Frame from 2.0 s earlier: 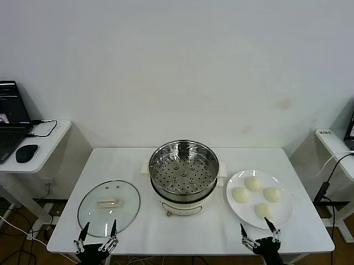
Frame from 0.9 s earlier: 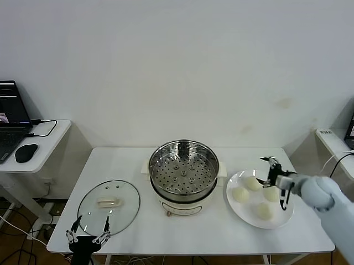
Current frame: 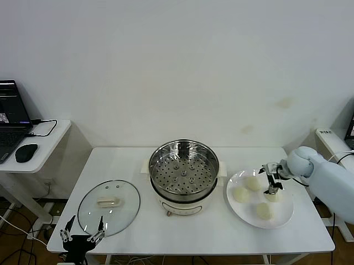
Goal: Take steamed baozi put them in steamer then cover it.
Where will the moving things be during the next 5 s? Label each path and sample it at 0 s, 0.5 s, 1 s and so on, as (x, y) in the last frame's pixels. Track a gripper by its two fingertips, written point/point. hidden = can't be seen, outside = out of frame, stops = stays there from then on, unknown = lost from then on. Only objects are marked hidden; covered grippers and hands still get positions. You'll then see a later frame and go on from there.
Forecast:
white baozi: (253, 183) (253, 183) (254, 180) (255, 172) (238, 146) (205, 141) (188, 148) (184, 152) (181, 156) stops
robot's left gripper: (74, 215)/(101, 216) (73, 216)/(100, 216) (72, 215)/(100, 216) (74, 211)/(101, 213) (74, 208)/(101, 209) (71, 206)/(98, 207) (68, 205)/(95, 206) (68, 204)/(95, 205) (68, 200)/(96, 201) (68, 198)/(96, 200) (65, 200)/(92, 202)
robot's right gripper: (258, 175)/(262, 193) (255, 177)/(258, 193) (255, 178)/(258, 190) (256, 163)/(259, 175) (232, 129)/(235, 143) (190, 137)/(199, 149) (179, 149)/(190, 158) (175, 150)/(191, 159) (191, 135)/(203, 151) (235, 151)/(243, 171) (251, 174)/(257, 195)

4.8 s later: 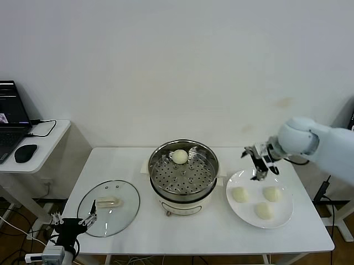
white baozi: (241, 194) (241, 194) (241, 194) (240, 194) (237, 190) (223, 173) (209, 155) (180, 160) (163, 170) stops
robot's right gripper: (248, 166)/(255, 187) (250, 182)/(256, 202) (241, 185)/(246, 204) (240, 186)/(244, 202) (243, 184)/(246, 198) (244, 157)/(246, 173) (206, 143)/(207, 161) (174, 155)/(174, 172) (165, 161)/(165, 178) (180, 147)/(181, 167) (234, 158)/(242, 179)

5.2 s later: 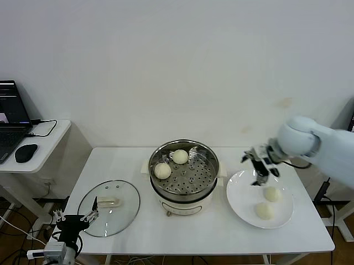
white baozi: (264, 211) (264, 211) (264, 211) (266, 210) (265, 204) (257, 178) (230, 155) (195, 162) (182, 179) (182, 184) (181, 185)
robot's left gripper: (68, 196)/(96, 197) (67, 199)/(94, 200) (65, 201)/(92, 201) (64, 201)/(92, 202) (63, 200)/(91, 201) (64, 197)/(92, 198) (62, 198)/(90, 198) (59, 198)/(87, 198) stops
robot's right gripper: (252, 169)/(260, 191) (267, 191)/(275, 213) (265, 199)/(272, 220) (264, 203)/(269, 221) (266, 201)/(270, 215) (259, 167)/(261, 181) (217, 138)/(221, 153) (185, 157)/(195, 170) (177, 176)/(191, 185) (174, 172)/(194, 183) (197, 145)/(211, 163)

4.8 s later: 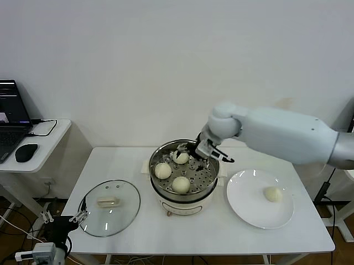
white baozi: (272, 194) (272, 194) (272, 194) (272, 194) (272, 194) (272, 194) (249, 179) (226, 164) (207, 153) (202, 161) (198, 168)
robot's left gripper: (56, 197)/(85, 197) (61, 195)/(89, 196) (62, 197)/(90, 198) (61, 199)/(89, 200) (60, 200)/(88, 200) (60, 200)/(87, 200) (61, 196)/(89, 197) (63, 194)/(91, 195) (60, 194)/(88, 195) stops
robot's right gripper: (182, 154)/(199, 169) (230, 147)/(239, 166) (266, 167)/(273, 187) (277, 181)/(283, 200) (273, 184)/(278, 203) (273, 188)/(276, 201) (270, 170)/(273, 183) (236, 139)/(238, 154) (208, 149)/(209, 164) (203, 159)/(203, 173) (202, 158)/(202, 175)

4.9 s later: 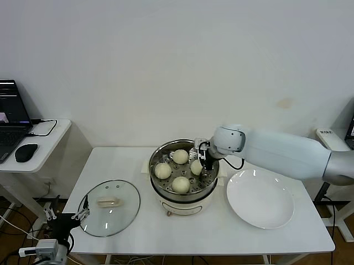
glass lid with cream handle: (109, 208) (109, 208) (109, 208) (109, 208) (109, 208) (109, 208) (109, 208) (108, 208) (108, 208) (105, 206) (95, 187)
robot's left gripper: (58, 195)/(87, 195) (57, 193)/(85, 192) (55, 193)/(84, 191) (57, 191)/(85, 194) (76, 199)/(91, 211) (98, 195)/(105, 208) (106, 189)/(111, 203) (104, 184)/(109, 196) (105, 188)/(108, 194) (103, 189)/(104, 190) (89, 172)/(90, 174)
robot's right gripper: (202, 160)/(202, 175) (203, 146)/(201, 166) (211, 127)/(199, 146) (260, 150)/(238, 159) (302, 191)/(277, 192) (315, 212)/(288, 210) (323, 223)/(295, 220) (323, 227)/(294, 224) (321, 227)/(293, 225) (315, 225)/(288, 223) (310, 221)/(283, 221)

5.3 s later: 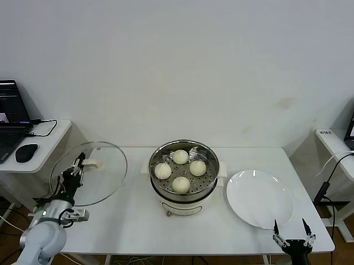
glass lid with cream handle: (88, 173) (118, 163) (150, 158) (175, 163) (182, 166) (184, 167) stops
robot's left gripper: (85, 154)/(85, 155) (113, 141)/(114, 143) (147, 137)/(147, 138) (173, 141)/(174, 143) (182, 145)/(183, 147) (185, 146)/(185, 148) (181, 142)/(182, 151) (167, 152)/(176, 169) (112, 173)/(138, 182) (93, 212)/(119, 213) (93, 227)/(118, 227)
robot's right gripper: (306, 221)/(279, 220) (300, 221)/(274, 221) (296, 222)/(270, 222) (292, 223)/(267, 224) (291, 224)/(266, 225) (289, 225)/(265, 226) (288, 225)/(263, 227) (288, 227)/(263, 229) (285, 225)/(260, 229) (274, 228)/(251, 232) (263, 232)/(240, 237)

